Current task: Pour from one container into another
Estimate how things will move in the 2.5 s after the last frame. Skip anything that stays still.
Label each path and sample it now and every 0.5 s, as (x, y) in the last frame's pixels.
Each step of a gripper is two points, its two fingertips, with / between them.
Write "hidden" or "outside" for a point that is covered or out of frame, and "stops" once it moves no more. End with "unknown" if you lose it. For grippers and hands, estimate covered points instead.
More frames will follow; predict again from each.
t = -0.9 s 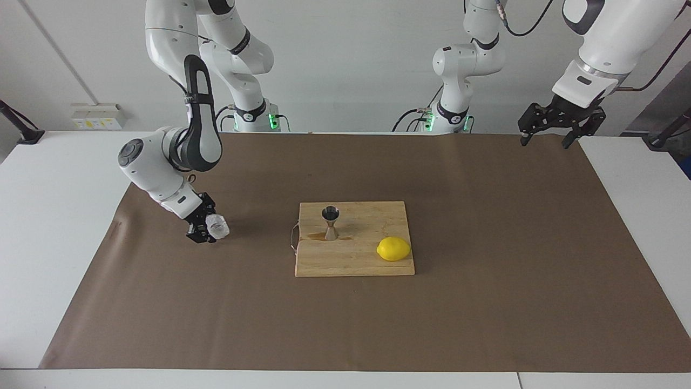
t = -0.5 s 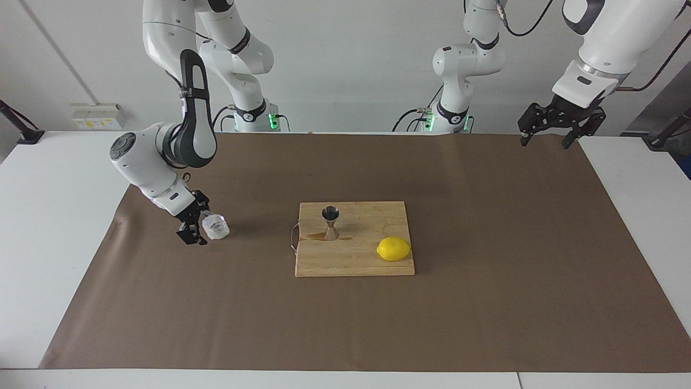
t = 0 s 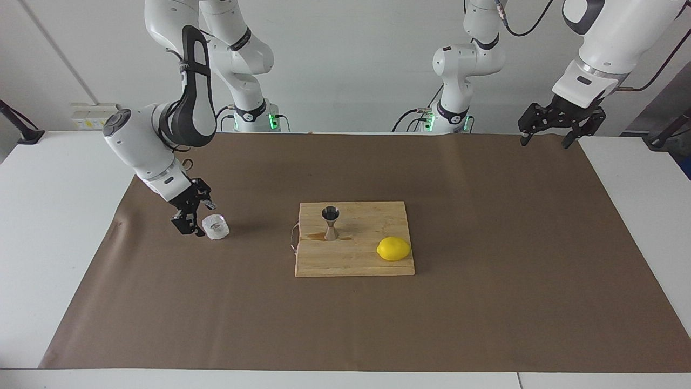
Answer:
robot's right gripper: (205, 232)/(217, 207) (197, 216)/(220, 192) (187, 202)/(221, 187) (170, 169)/(207, 167) (148, 145)/(188, 146) (151, 138)/(190, 141)

